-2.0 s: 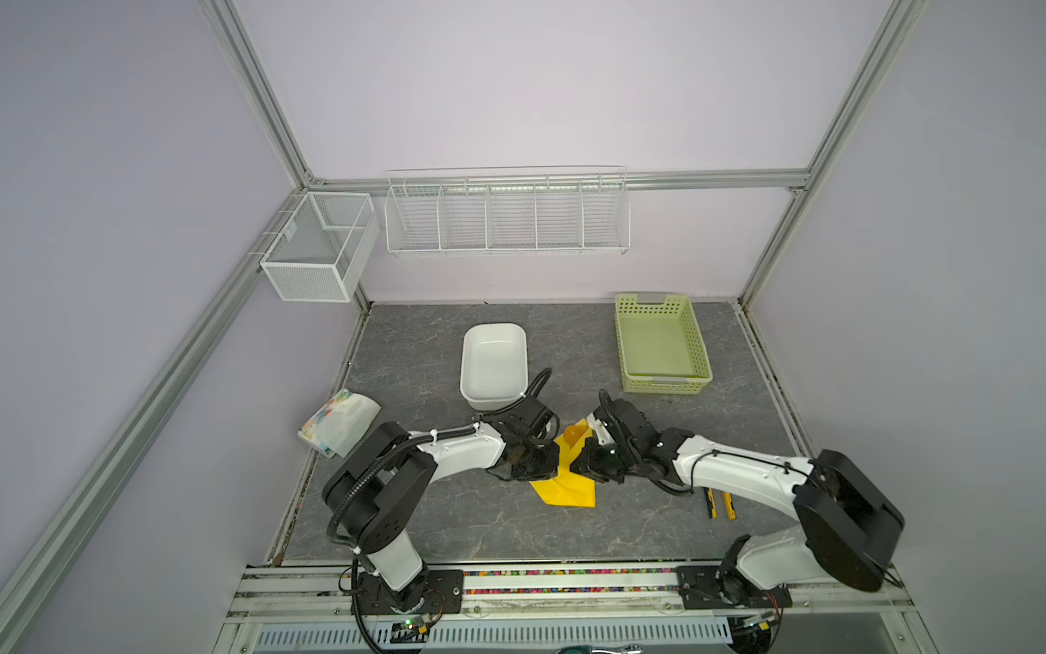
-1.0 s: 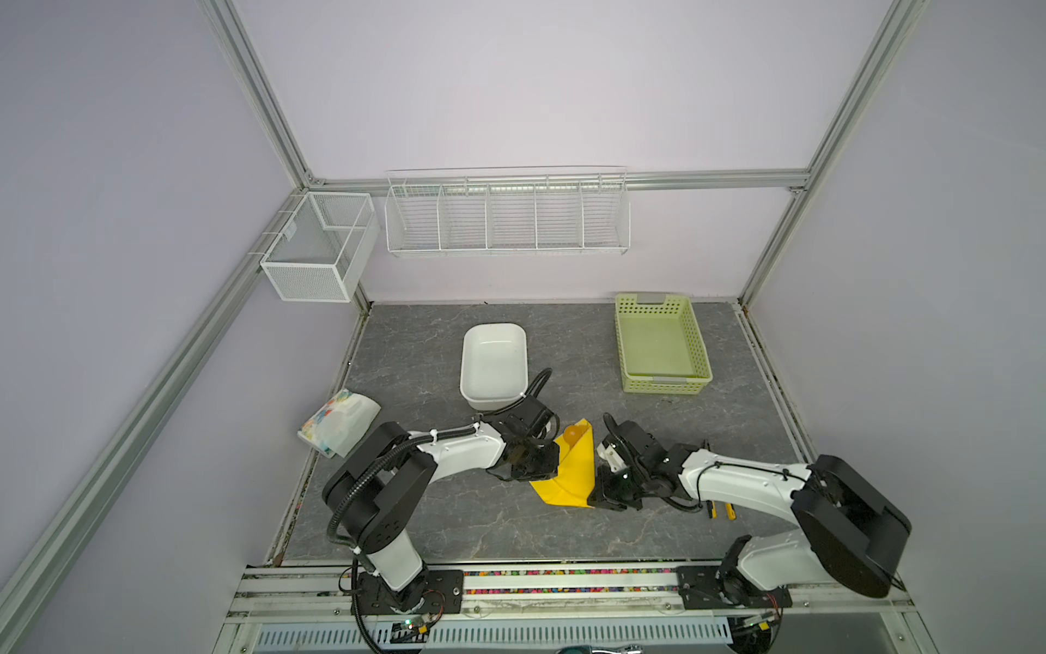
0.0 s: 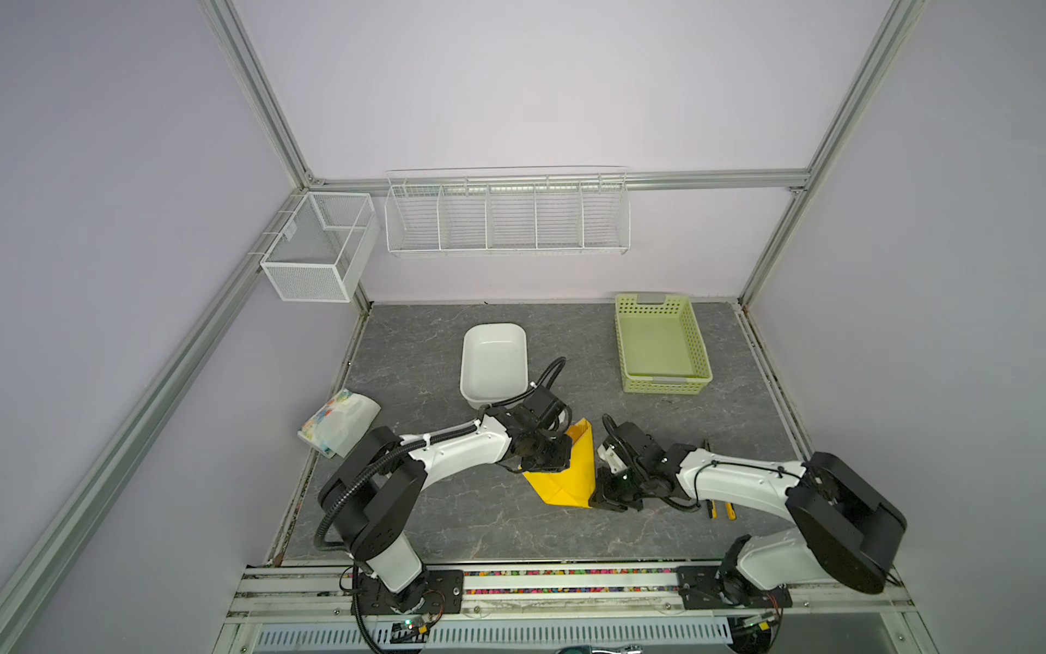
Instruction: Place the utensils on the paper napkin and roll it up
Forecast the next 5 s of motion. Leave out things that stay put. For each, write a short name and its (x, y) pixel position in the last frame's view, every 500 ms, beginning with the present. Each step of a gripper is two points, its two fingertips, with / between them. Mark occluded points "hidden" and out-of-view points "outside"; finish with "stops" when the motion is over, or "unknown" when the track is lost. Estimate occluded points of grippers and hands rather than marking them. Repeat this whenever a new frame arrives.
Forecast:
right gripper: (588, 499)/(593, 505) (588, 499)/(593, 505) (597, 497)/(603, 504) (597, 495)/(602, 501) (596, 493)/(602, 498) (595, 492)/(602, 497) (596, 491)/(603, 496) (596, 486)/(602, 491) (597, 483)/(603, 488) stops

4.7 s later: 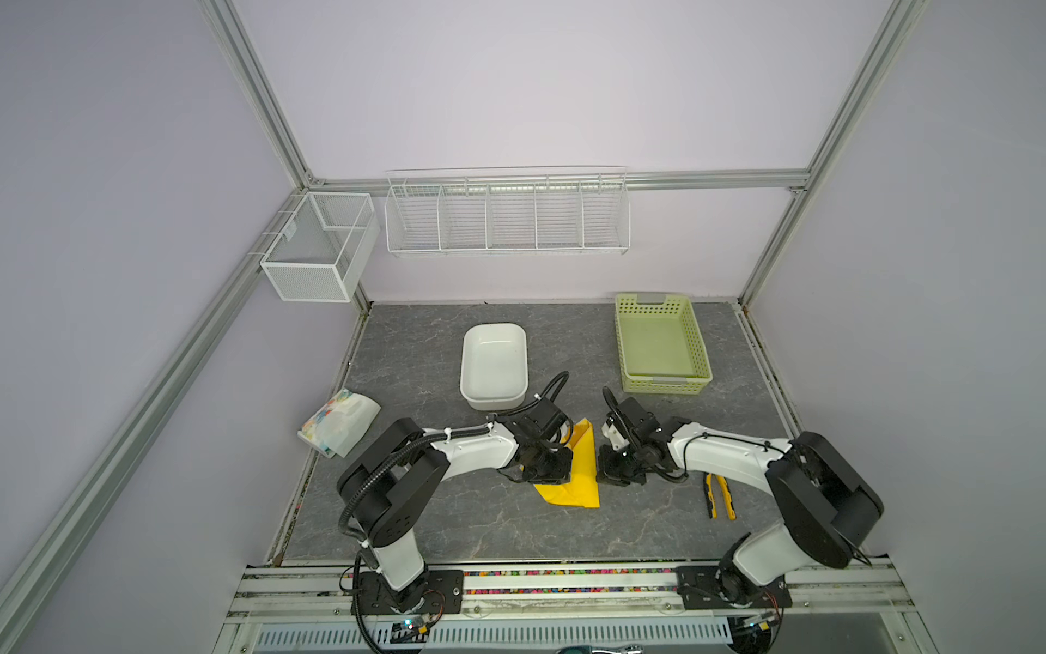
right gripper: (597, 477)/(603, 482) (595, 474)/(602, 479) (594, 470)/(601, 475) (593, 468)/(600, 473) (597, 464)/(603, 469) (592, 461)/(598, 466) (594, 459)/(600, 464) (591, 453)/(597, 458) stops

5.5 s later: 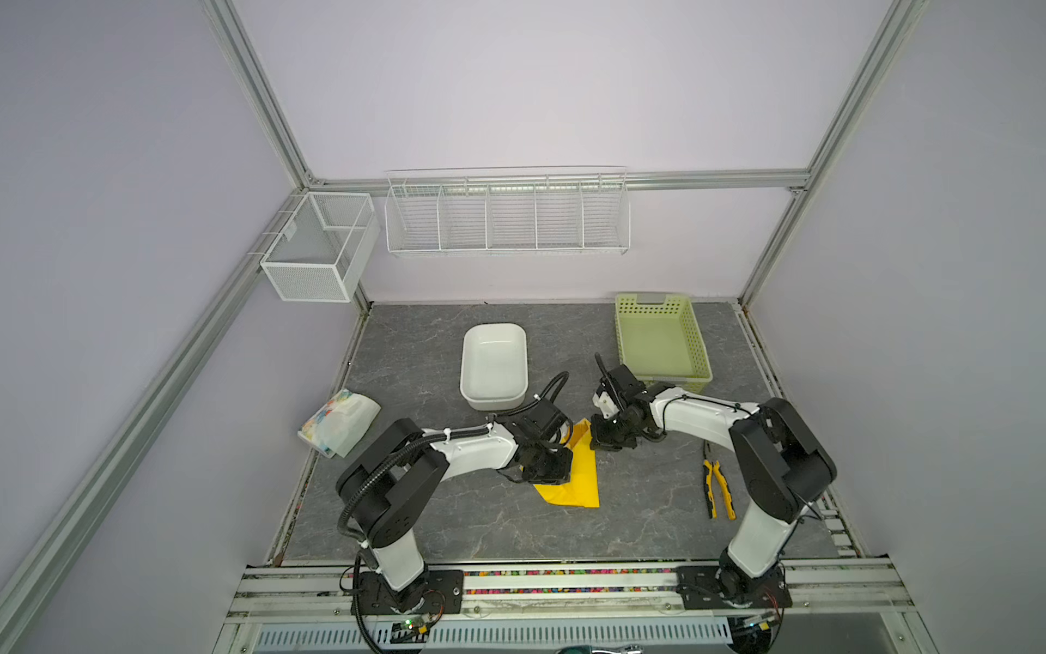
right gripper: (590, 445)/(597, 450) (590, 439)/(597, 444) (591, 438)/(598, 443) (590, 434)/(597, 439) (591, 433)/(598, 438) (591, 430)/(597, 435) (590, 426)/(596, 431) (589, 423)/(595, 428) (572, 440)/(579, 445) (565, 455)/(572, 459) (565, 455)/(572, 459)

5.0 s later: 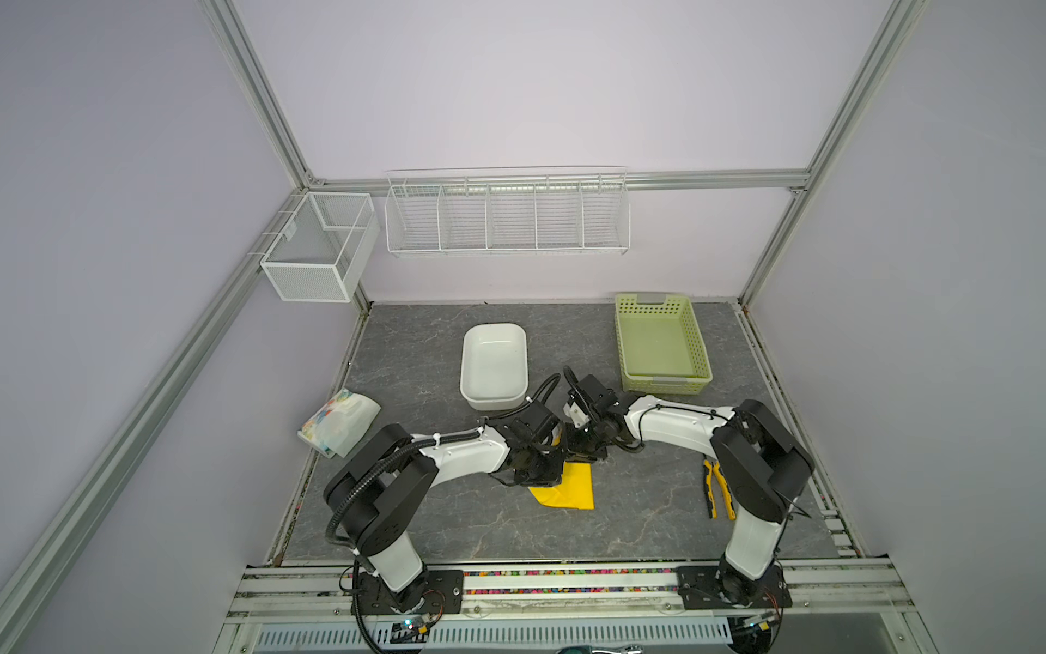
left gripper: (562, 479)/(557, 486) (561, 479)/(556, 486) (561, 479)/(556, 486) (556, 478)/(551, 484) (534, 471)/(529, 477) (525, 472)/(521, 479) (526, 474)/(523, 481) (530, 468)/(527, 474) (526, 464)/(523, 468) (532, 465)/(529, 470) (550, 467)/(546, 472)

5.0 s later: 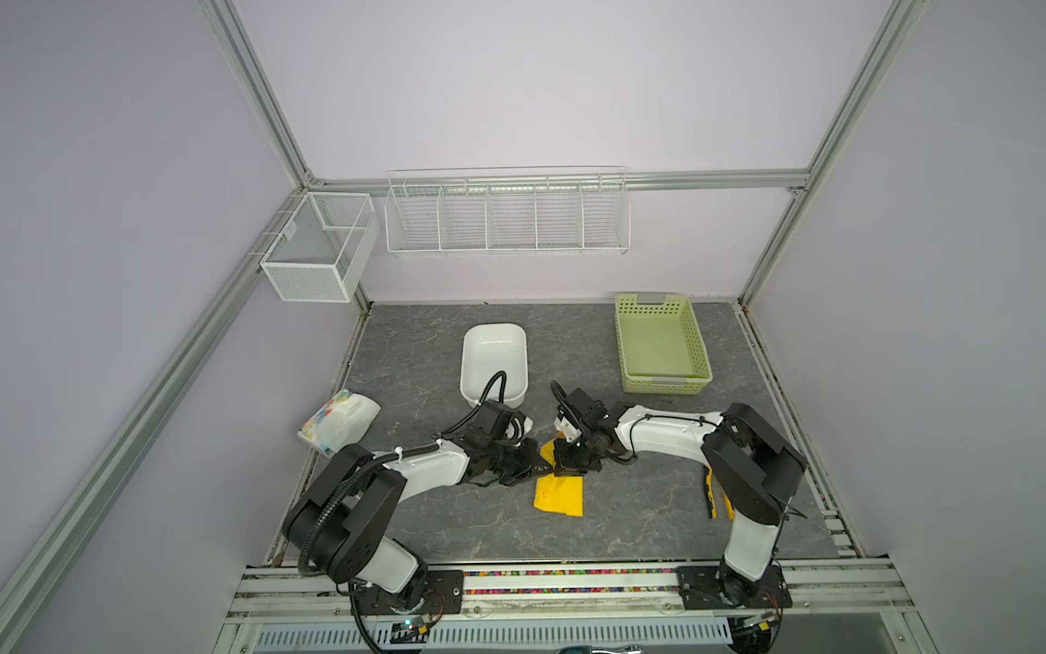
left gripper: (551, 468)/(547, 473) (553, 472)/(550, 477) (553, 474)/(550, 479) (554, 476)/(551, 480) (554, 476)/(551, 481) (554, 476)/(551, 481) (561, 473)/(558, 478) (575, 474)/(572, 479) (579, 470)/(576, 476) (581, 467)/(578, 474) (586, 461)/(583, 467)
right gripper: (554, 471)/(561, 476) (564, 478)/(570, 483) (578, 488)/(584, 494) (593, 499)/(598, 505) (585, 503)/(590, 510) (582, 505)/(587, 512) (582, 505)/(587, 512) (580, 505)/(585, 512) (578, 504)/(583, 510) (580, 504)/(586, 510) (590, 504)/(596, 510)

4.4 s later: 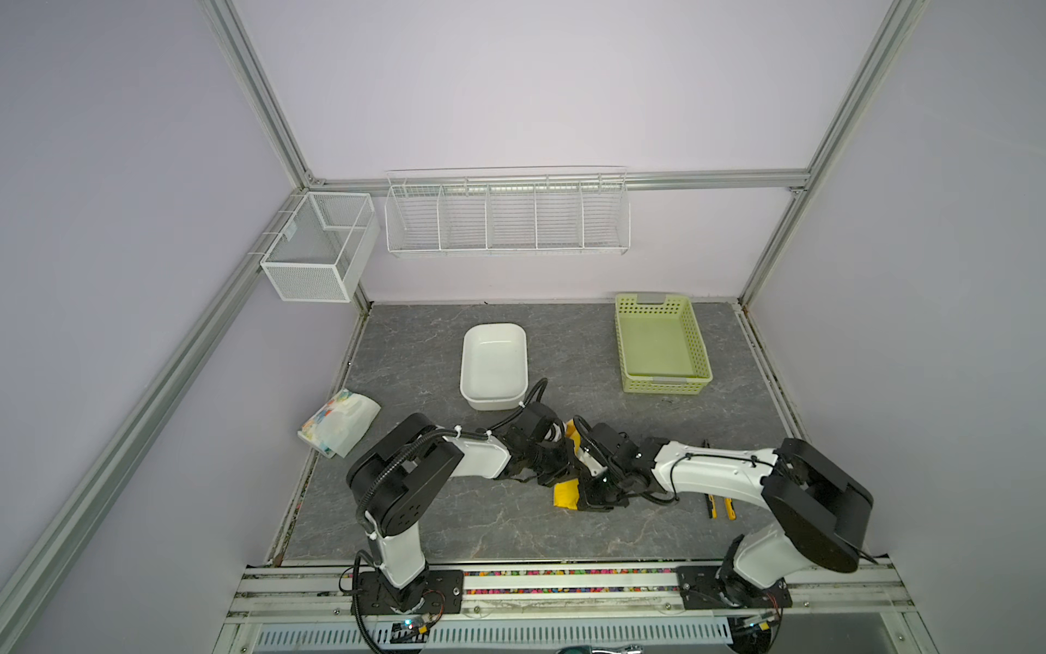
left gripper: (580, 469)/(577, 476) (585, 463)/(581, 469) (586, 458)/(583, 465) (585, 458)/(582, 464) (584, 458)/(581, 464) (582, 456)/(579, 463) (580, 455)/(577, 461) (580, 454)/(577, 461) (578, 453)/(574, 460) (580, 444)/(577, 451) (584, 447)/(580, 455)

